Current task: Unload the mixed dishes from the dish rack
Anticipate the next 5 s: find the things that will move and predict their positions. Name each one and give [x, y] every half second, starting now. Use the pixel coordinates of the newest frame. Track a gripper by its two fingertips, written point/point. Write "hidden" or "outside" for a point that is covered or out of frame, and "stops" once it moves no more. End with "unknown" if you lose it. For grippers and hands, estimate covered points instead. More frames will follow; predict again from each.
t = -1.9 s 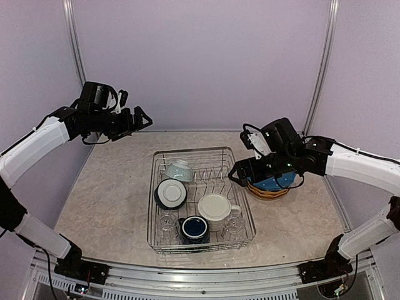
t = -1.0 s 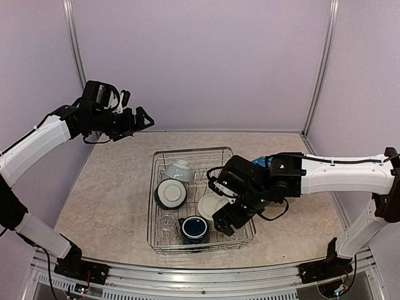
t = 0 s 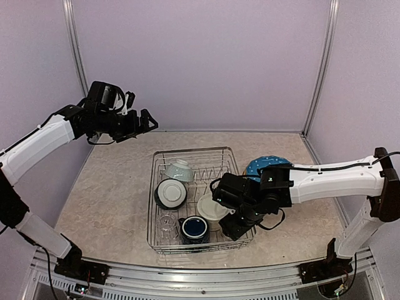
clear drinking glass: [232, 228] [232, 221] [224, 192] [234, 155] [214, 136] [191, 130] [181, 132] [171, 134] [126, 137] [97, 147] [95, 157]
robot's left gripper: [137, 133]/[157, 126] [139, 135]/[160, 128] [139, 136]/[160, 129] [147, 135]/[166, 128] [177, 135]/[175, 122] [181, 135]/[178, 126] [178, 129]/[178, 128] [171, 131]/[171, 130] [128, 130]/[129, 129] [105, 145]/[106, 145] [100, 158]/[101, 157]
robot's right gripper: [225, 233]/[240, 221] [227, 223]/[243, 212] [226, 190]/[241, 182] [237, 153]/[250, 153] [218, 134]/[226, 136] [196, 128]/[201, 131] [189, 132]/[193, 134] [199, 142]/[215, 145] [214, 157]/[234, 153] [212, 155]/[233, 149] [208, 166]/[230, 155]

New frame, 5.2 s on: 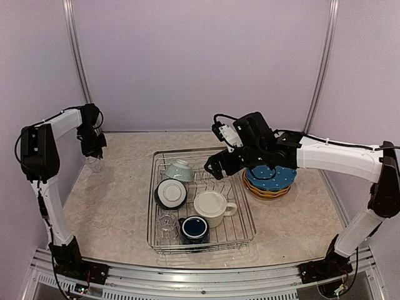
clear drinking glass: [167, 226] [167, 226] [167, 226] [167, 226] [167, 226] [168, 217] [178, 196] [222, 152] [200, 136] [186, 137] [177, 134]
robot's left gripper: [100, 158]/[101, 158] [96, 162]/[107, 157] [92, 137]/[107, 128] [110, 133]/[127, 126] [111, 133]/[128, 125] [116, 133]/[134, 126] [130, 136]/[147, 128] [159, 128]/[161, 118] [185, 142]/[182, 134] [184, 139]/[183, 137] [175, 133]/[175, 133]
robot's right gripper: [205, 168]/[227, 157] [181, 185]/[202, 168] [159, 221]/[182, 203] [160, 234]/[180, 214] [158, 234]/[172, 219] [159, 228]/[172, 214] [172, 197]/[187, 183] [228, 148]/[240, 148] [204, 132]/[209, 134] [193, 136]/[195, 138] [196, 133]/[204, 139]

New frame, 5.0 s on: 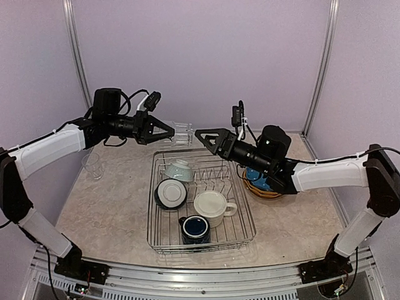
clear drinking glass: [177, 134] [134, 133] [92, 141] [79, 146] [80, 150] [89, 156] stops
robot's left gripper: [173, 132]/[173, 132] [113, 114]/[114, 114] [91, 137]/[92, 136] [88, 141]/[88, 141] [88, 145]/[89, 144] [93, 149]/[94, 148] [90, 152]/[97, 146] [97, 137]/[110, 128] [108, 123]/[120, 113] [113, 123]/[126, 113] [112, 126]/[129, 113]
robot's right gripper: [197, 132]/[206, 138] [209, 136]/[224, 143] [212, 144]/[228, 151] [212, 144]/[229, 151] [213, 145]/[229, 153] [214, 146]/[230, 154] [215, 146]/[232, 153] [201, 173]/[222, 169] [176, 205]/[200, 192] [171, 226]/[197, 208] [184, 238]/[212, 227]

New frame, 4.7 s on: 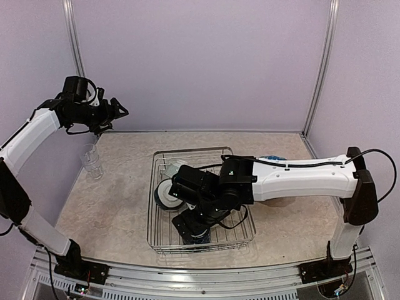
dark blue mug: [195, 231] [195, 231] [194, 231] [189, 230] [190, 212] [200, 173] [201, 145] [190, 138] [187, 135] [177, 137] [147, 138]
robot's left gripper: [112, 125]/[128, 113] [112, 126]/[129, 113] [113, 128]/[130, 115] [114, 130]/[132, 118] [115, 131]/[133, 119] [132, 127]/[144, 113] [171, 137]/[173, 123] [184, 142]/[182, 132] [184, 134]/[183, 133] [180, 138]/[179, 136] [148, 132]/[149, 132]
robot's right gripper: [180, 233]/[207, 217] [180, 239]/[210, 229] [180, 235]/[207, 227] [176, 231]/[201, 223] [175, 223]/[198, 215] [194, 179]/[212, 180] [203, 136]/[215, 143] [188, 141]/[197, 147] [191, 131]/[195, 138] [193, 137]/[201, 145] [206, 137]/[218, 145]

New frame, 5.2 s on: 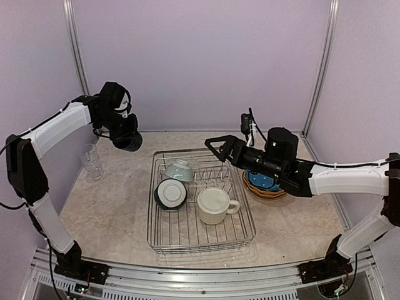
dark blue mug: [127, 139] [118, 161] [116, 163] [116, 166] stops
white ribbed mug: [215, 206] [215, 206] [215, 206] [215, 206] [215, 206] [215, 206] [215, 206] [214, 206] [210, 207] [206, 208] [209, 204]
robot's left gripper: [137, 137]/[138, 137] [128, 160]/[129, 160] [122, 164]/[124, 163] [123, 165]/[125, 165] [121, 164]/[128, 162] [115, 144]/[129, 138] [124, 133]/[138, 127] [127, 134]/[142, 129] [129, 136]/[143, 132] stops
robot's right gripper: [206, 142]/[220, 149] [211, 145]/[225, 151] [212, 147]/[227, 153] [212, 147]/[227, 153] [212, 153]/[228, 159] [197, 168]/[221, 164] [216, 206]/[236, 189] [224, 218]/[236, 203] [219, 220]/[226, 211] [218, 220]/[222, 214] [220, 218]/[223, 215]

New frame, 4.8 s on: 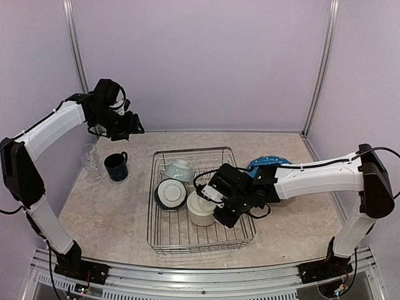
white ribbed mug: [204, 208] [218, 196] [216, 163] [201, 142] [194, 133] [188, 135] [184, 138] [155, 134] [132, 146] [133, 159] [136, 169]
robot's left gripper: [129, 137]/[144, 132] [131, 138]/[147, 132] [151, 132]/[163, 122] [181, 143]/[180, 131] [184, 140]/[179, 131] [184, 136]/[181, 131] [183, 131]/[182, 130] [161, 128]/[162, 127] [141, 140]/[143, 140] [144, 158]/[146, 157] [146, 165]/[148, 164]
robot's right gripper: [217, 218]/[219, 215] [230, 209]/[232, 206] [224, 181]/[227, 180] [204, 162]/[206, 162] [198, 152]/[199, 151] [192, 156]/[193, 155] [187, 158]/[193, 156] [205, 147]/[218, 146] [213, 150]/[228, 149] [214, 151]/[230, 150] [215, 153]/[230, 151]

